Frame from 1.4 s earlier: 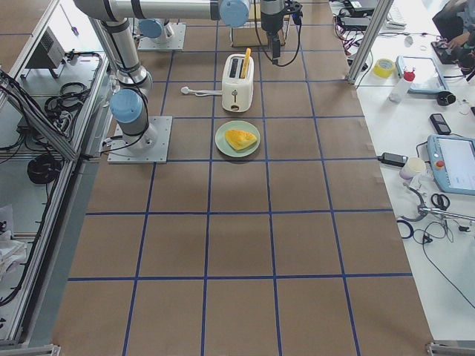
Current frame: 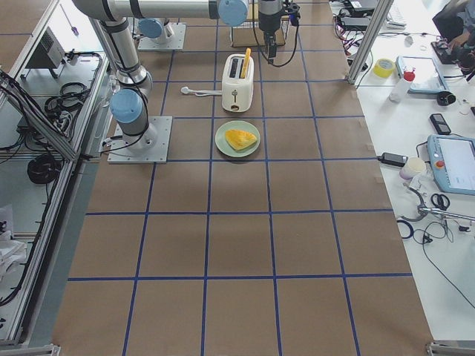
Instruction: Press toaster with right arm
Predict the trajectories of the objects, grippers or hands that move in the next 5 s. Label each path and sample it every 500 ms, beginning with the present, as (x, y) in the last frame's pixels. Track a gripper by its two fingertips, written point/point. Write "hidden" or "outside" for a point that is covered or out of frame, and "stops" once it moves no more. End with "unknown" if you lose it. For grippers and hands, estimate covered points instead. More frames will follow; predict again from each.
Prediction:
black robot gripper: (269, 64)/(272, 64) (257, 73)/(259, 73) (245, 83)/(247, 83) (234, 92)/(236, 92) (233, 95)/(235, 95) (236, 94)/(238, 94) (239, 94)/(241, 94) (239, 93)/(241, 93) (237, 93)/(239, 93) stops

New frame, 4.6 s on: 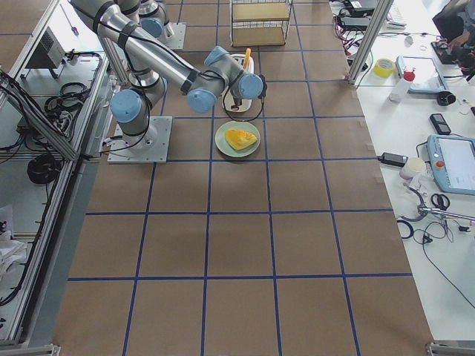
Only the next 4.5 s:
black robot gripper: (235, 92)/(237, 92) (235, 93)/(237, 93) (235, 94)/(237, 94) (234, 98)/(237, 98) (234, 102)/(236, 102) (238, 103)/(241, 103) (246, 99)/(248, 99) (256, 75)/(258, 75) (264, 54)/(266, 54) (263, 43)/(266, 43)

